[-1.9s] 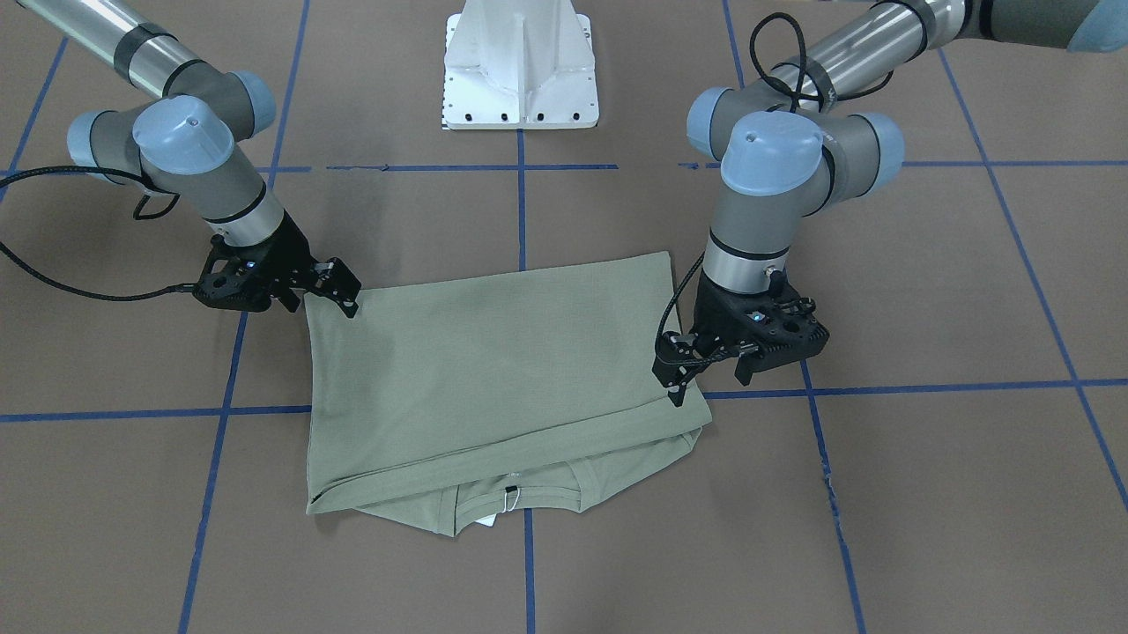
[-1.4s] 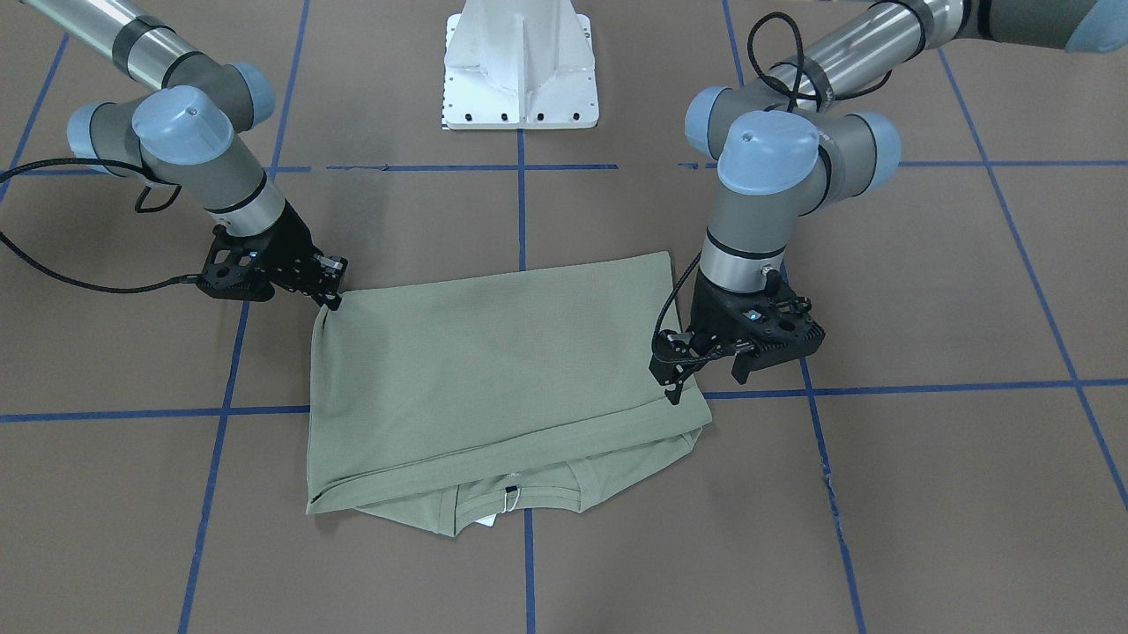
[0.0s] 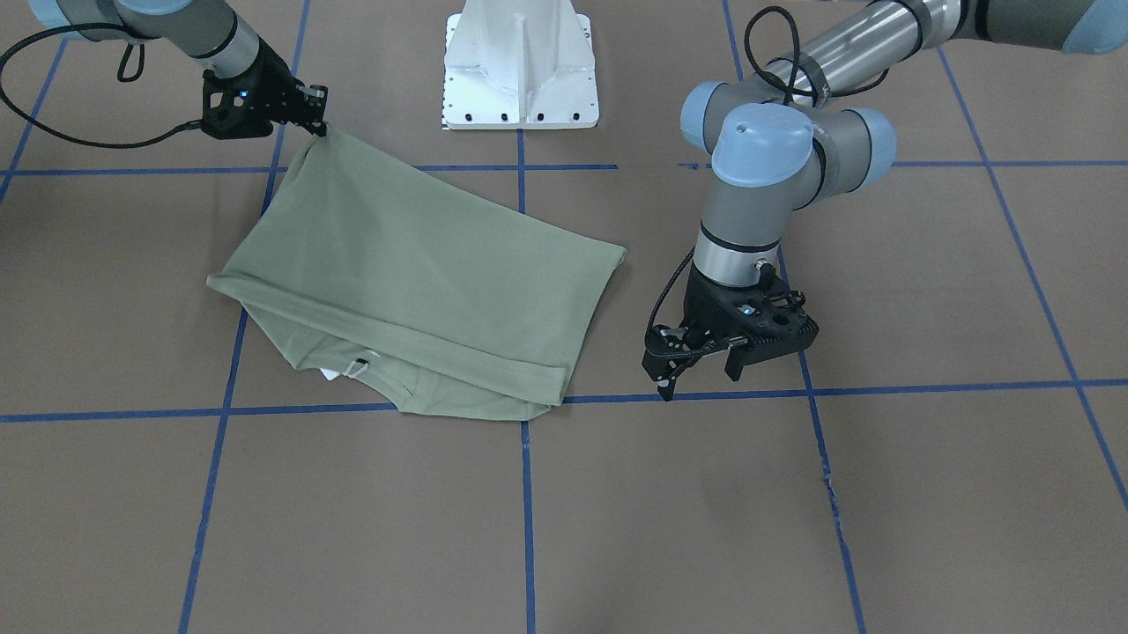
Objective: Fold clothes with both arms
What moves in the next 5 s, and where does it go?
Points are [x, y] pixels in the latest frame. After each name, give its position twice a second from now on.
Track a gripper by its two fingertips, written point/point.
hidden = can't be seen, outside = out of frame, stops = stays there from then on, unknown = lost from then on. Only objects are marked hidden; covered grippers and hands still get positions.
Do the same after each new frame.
olive green t-shirt: [416, 285] [405, 263] [393, 242] [391, 238] [391, 238] [391, 238] [391, 238] [391, 238] [391, 238] [420, 277] [456, 325]
robot's left gripper: [726, 377]/[664, 394] [714, 368]/[651, 383] [668, 330]/[609, 343] [606, 235]/[556, 248] [594, 213]/[550, 231] [598, 228]/[558, 246] [596, 238]/[565, 253] [580, 245]/[577, 246] [583, 259]/[579, 261] [619, 335]/[615, 336] [659, 434]/[654, 435]
robot's right gripper: [325, 105]/[323, 105] [344, 54]/[325, 54] [347, 94]/[298, 94] [318, 134]/[270, 134] [317, 138]/[270, 138] [317, 140]/[269, 140] [316, 143]/[268, 143] [314, 144]/[267, 144] [312, 145]/[265, 144] [311, 153]/[263, 151] [324, 161]/[277, 160]

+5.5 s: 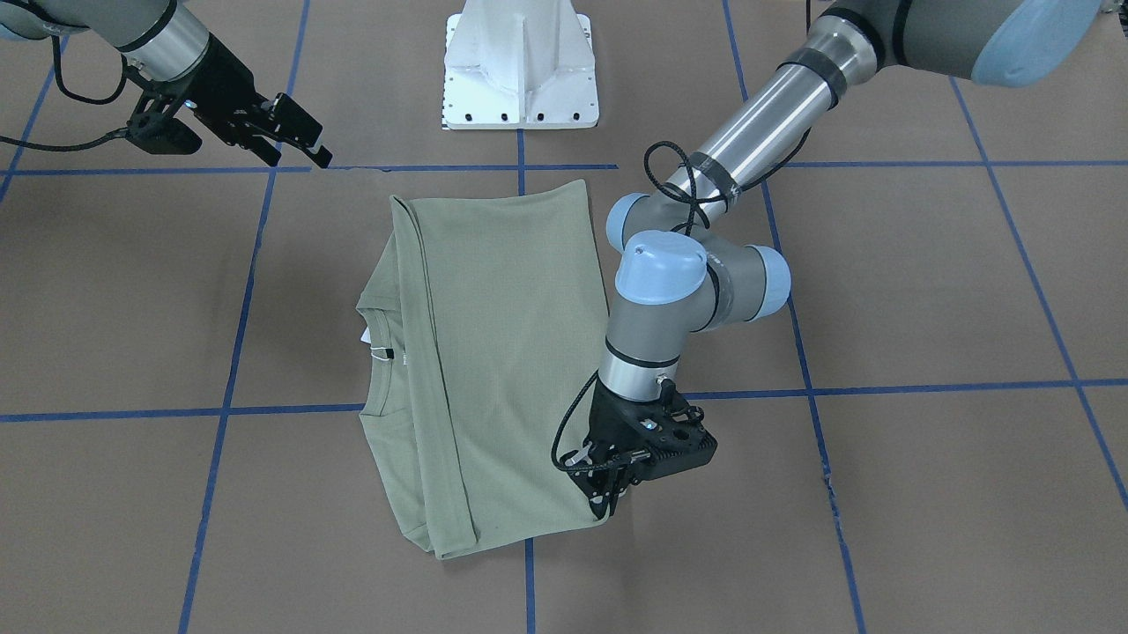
robot's left gripper: [607, 503]/[602, 504] [606, 530]/[589, 533] [648, 525]/[579, 538] [704, 426]/[635, 432] [710, 313]/[641, 308] [712, 298]/[645, 293] [714, 298]/[647, 293] [716, 298]/[650, 294] [714, 297]/[649, 293] stops
robot's right gripper: [327, 164]/[280, 163] [331, 167]/[283, 166] [334, 190]/[285, 190] [361, 205]/[301, 213] [419, 201]/[357, 211] [433, 201]/[373, 211] [440, 217]/[382, 225] [438, 218]/[379, 226] [429, 226]/[372, 233] [424, 226]/[367, 234] [414, 227]/[357, 235]

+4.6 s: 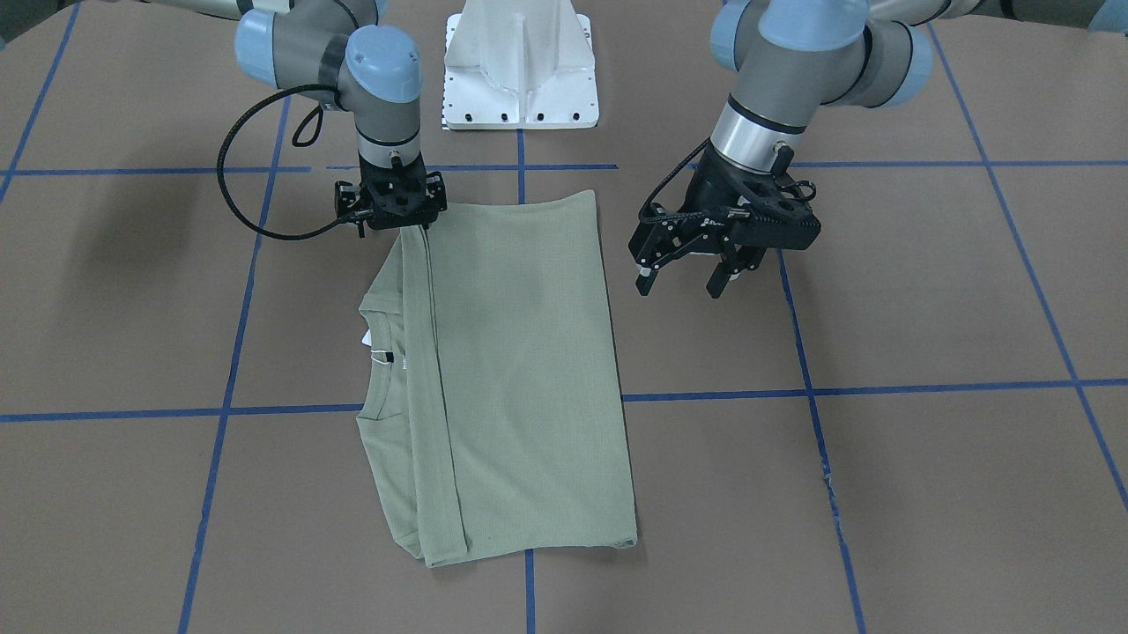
robot's left gripper: [708, 295]/[643, 291] [705, 293]/[640, 289] [699, 291]/[634, 287] [688, 287]/[624, 281] [690, 288]/[625, 283] [691, 291]/[627, 285] [691, 292]/[627, 286] [689, 291]/[626, 286] [688, 290]/[625, 285] [684, 288]/[622, 282] [683, 283]/[620, 276]
robot's right gripper: [421, 227]/[364, 234] [411, 228]/[354, 236] [398, 232]/[340, 238] [380, 235]/[319, 241] [404, 248]/[342, 256] [421, 268]/[359, 278] [415, 275]/[354, 285] [406, 280]/[345, 290] [373, 294]/[311, 304] [372, 297]/[308, 308] [401, 317]/[337, 330]

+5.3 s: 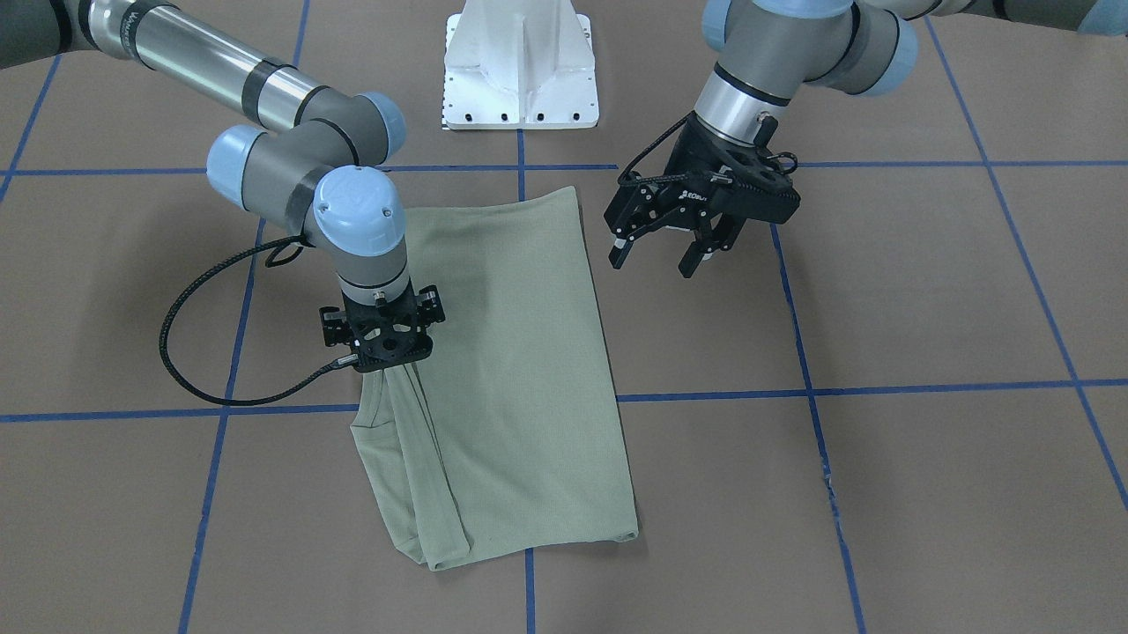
robot's left gripper: [680, 274]/[616, 265] [677, 266]/[612, 254] [675, 263]/[610, 251] [674, 263]/[609, 251] [674, 263]/[610, 251] [672, 262]/[606, 249] stops
robot's right gripper: [419, 333]/[357, 348] [414, 337]/[352, 352] [403, 341]/[340, 356] [393, 342]/[330, 357] [380, 353]/[315, 367] [357, 364]/[292, 378] [352, 379]/[284, 393] [401, 397]/[332, 415] [417, 407]/[351, 426] [415, 411]/[350, 431] [396, 426]/[329, 445]

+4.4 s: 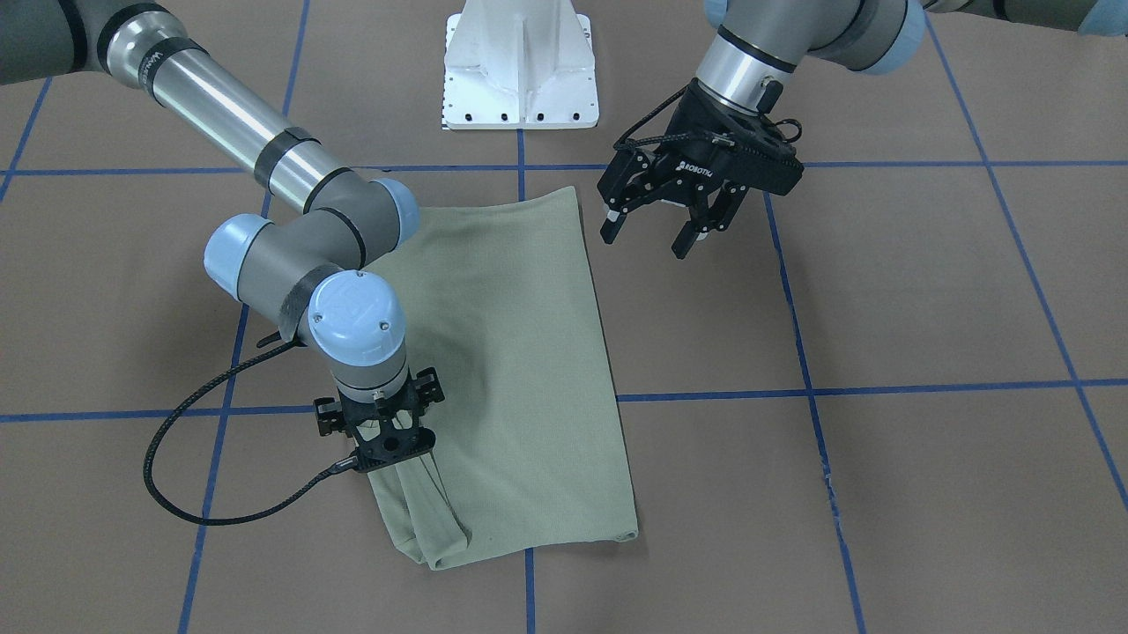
robot's right gripper: [416, 410]/[352, 430] [403, 421]/[337, 440] [372, 442]/[303, 461] [367, 459]/[295, 479] [432, 485]/[360, 510] [465, 499]/[399, 525] [457, 506]/[397, 530] [446, 515]/[388, 538] [423, 534]/[371, 554] [374, 558]/[316, 579] [369, 510]/[290, 537]

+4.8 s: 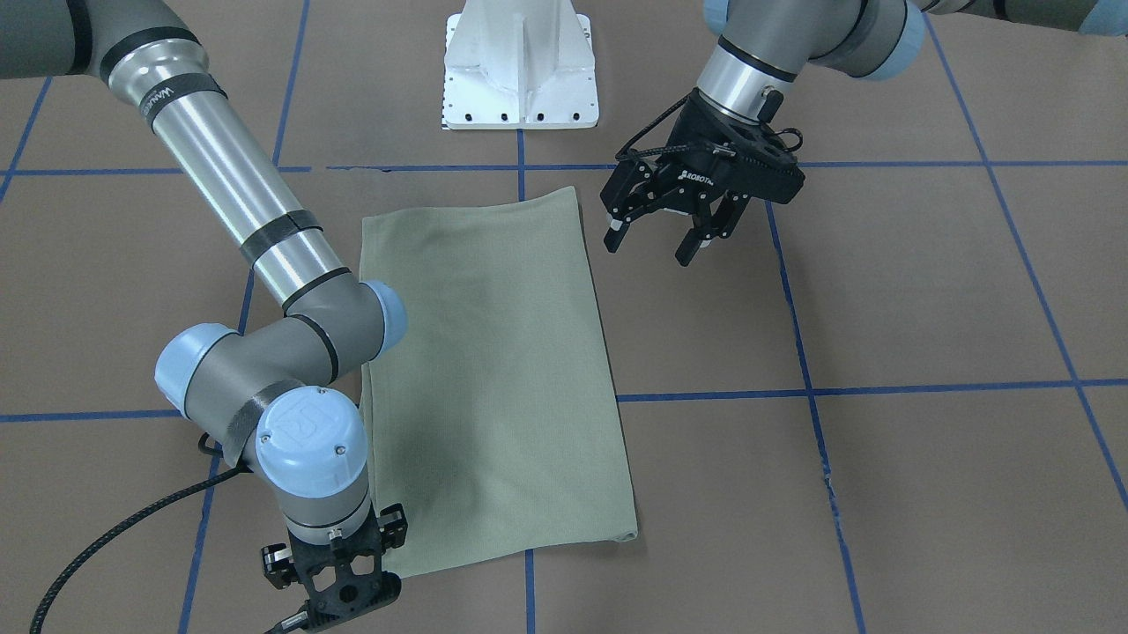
robot's left gripper: [678, 261]/[612, 248] [662, 242]/[602, 234] [602, 197]/[553, 202] [594, 196]/[548, 207] [585, 204]/[548, 215] stops
robot's right gripper: [376, 552]/[310, 576] [351, 439]/[272, 464] [334, 302]/[264, 314] [333, 250]/[266, 259] stops

